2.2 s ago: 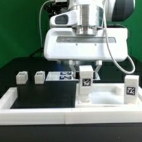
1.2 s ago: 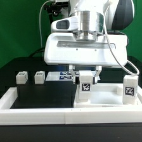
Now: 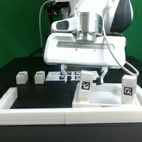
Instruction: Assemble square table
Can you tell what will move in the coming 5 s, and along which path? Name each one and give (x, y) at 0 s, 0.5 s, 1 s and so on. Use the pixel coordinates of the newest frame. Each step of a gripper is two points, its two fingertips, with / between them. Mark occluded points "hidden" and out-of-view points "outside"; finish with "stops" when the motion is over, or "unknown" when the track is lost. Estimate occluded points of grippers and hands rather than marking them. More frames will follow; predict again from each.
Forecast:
white table leg with tags: (86, 86) (86, 86) (86, 86) (86, 86) (84, 86) (83, 87) (84, 87) (88, 87) (89, 87) stops
white table leg with tags: (129, 90) (129, 90) (129, 90) (129, 90) (129, 90) (129, 90) (130, 89) (132, 87) stops
gripper: (70, 83)/(96, 85) (70, 81)/(96, 83) (71, 80)/(97, 79) (70, 81)/(96, 81) (76, 81)/(88, 81) (76, 81)/(88, 81) (78, 81)/(89, 81) (82, 81)/(90, 82) (85, 81)/(91, 83) (82, 80)/(101, 83) (79, 81)/(105, 82)

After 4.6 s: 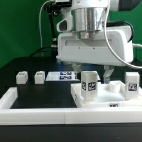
gripper: (82, 80)/(102, 83) (79, 81)/(105, 82) (77, 82)/(103, 80) (76, 81)/(101, 80) (83, 81)/(94, 80) (82, 81)/(94, 81) (84, 81)/(94, 82) (87, 81)/(93, 83) (83, 80)/(98, 84) (78, 81)/(103, 83) (78, 82)/(104, 82)

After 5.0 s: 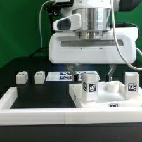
gripper: (78, 82)/(104, 82) (75, 82)/(101, 81) (82, 82)/(94, 82) (82, 82)/(94, 83) (84, 82)/(92, 83) (87, 82)/(93, 84) (80, 81)/(100, 85) (79, 82)/(105, 83) (79, 82)/(105, 82) (76, 82)/(101, 81) (83, 82)/(94, 82)

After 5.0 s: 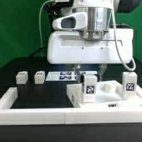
gripper: (83, 82)/(94, 82) (83, 82)/(95, 83) (85, 82)/(95, 84) (87, 82)/(94, 84) (86, 81)/(98, 85) (80, 81)/(105, 84) (79, 82)/(106, 83) (75, 83)/(101, 82) (82, 82)/(94, 82) (82, 82)/(94, 83) (85, 82)/(95, 84)

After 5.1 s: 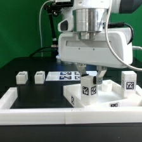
gripper: (86, 82)/(95, 84) (89, 82)/(95, 84) (86, 81)/(100, 85) (82, 81)/(107, 84) (79, 82)/(106, 82) (76, 83)/(102, 82) (83, 82)/(95, 82) (83, 82)/(95, 82) (84, 81)/(94, 83) (86, 81)/(93, 83) (88, 81)/(93, 83)

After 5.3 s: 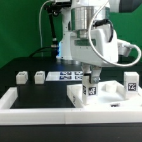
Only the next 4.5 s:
white square tabletop: (104, 95) (104, 95) (104, 95) (104, 95) (105, 95) (108, 96) (112, 96) stops
white table leg with tags: (131, 86) (131, 86) (131, 86) (131, 86) (131, 86) (134, 88) (136, 90) stops
gripper: (88, 81)/(93, 83) (82, 81)/(103, 84) (78, 81)/(104, 83) (77, 83)/(103, 82) (84, 83)/(96, 82) (84, 82)/(96, 82) (83, 83)/(95, 83) (80, 79)/(106, 80) (86, 68)/(111, 69) (90, 67)/(111, 68)

